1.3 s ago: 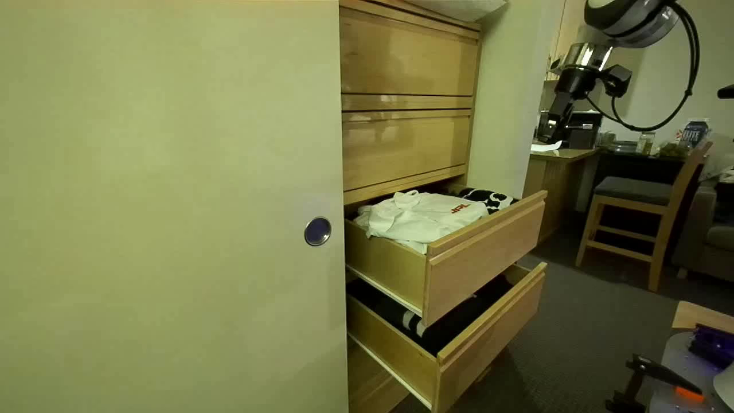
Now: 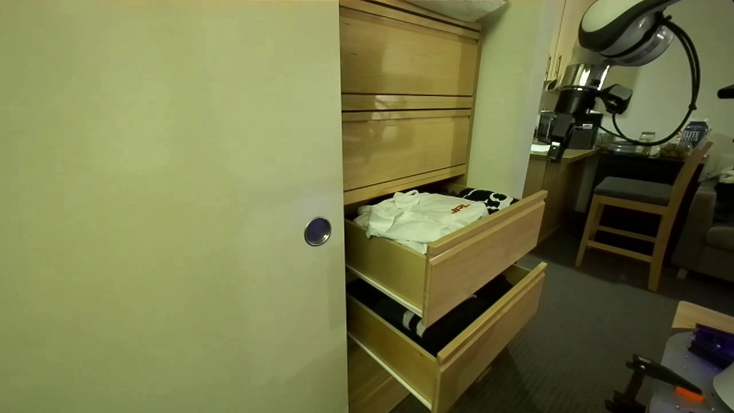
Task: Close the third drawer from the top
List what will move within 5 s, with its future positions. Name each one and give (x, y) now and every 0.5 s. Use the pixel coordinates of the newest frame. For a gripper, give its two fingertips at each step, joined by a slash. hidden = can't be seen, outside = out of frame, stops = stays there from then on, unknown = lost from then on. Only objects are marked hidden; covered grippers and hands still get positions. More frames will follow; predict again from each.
wooden drawer with white clothes: (443, 241) (443, 241) (443, 241) (443, 241) (443, 241) (443, 241) (442, 241) (439, 239) (429, 235) stops
gripper: (556, 163)/(551, 160) (560, 185)/(557, 185) (556, 197)/(554, 200) (548, 207)/(545, 213) (540, 215)/(536, 223) (532, 221)/(527, 231) (530, 226)/(524, 236) (526, 222)/(520, 232) (512, 205)/(505, 215) (505, 202)/(499, 212) (503, 208)/(498, 218)

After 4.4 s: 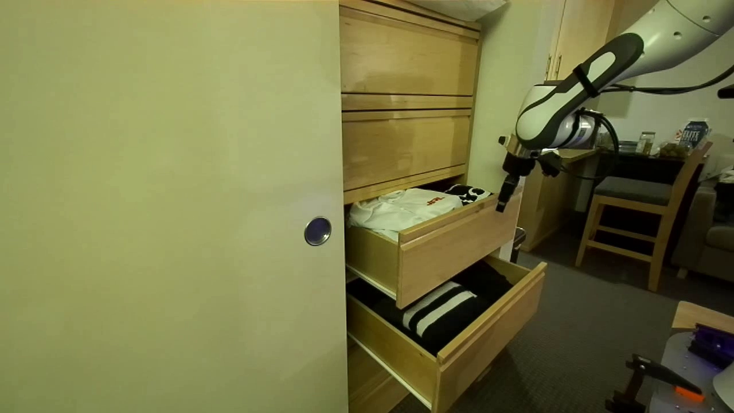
wooden drawer with white clothes: (425, 234) (425, 234) (420, 232) (414, 230) (406, 226) (399, 223) stops
gripper: (505, 201)/(499, 211) (505, 208)/(499, 218) (496, 206)/(490, 216) (486, 203)/(479, 213) (474, 200)/(467, 209) (461, 194)/(454, 203) (454, 187)/(446, 196) (471, 204)/(464, 211) (510, 217)/(504, 224) (540, 219)/(533, 227) (544, 217)/(537, 225)

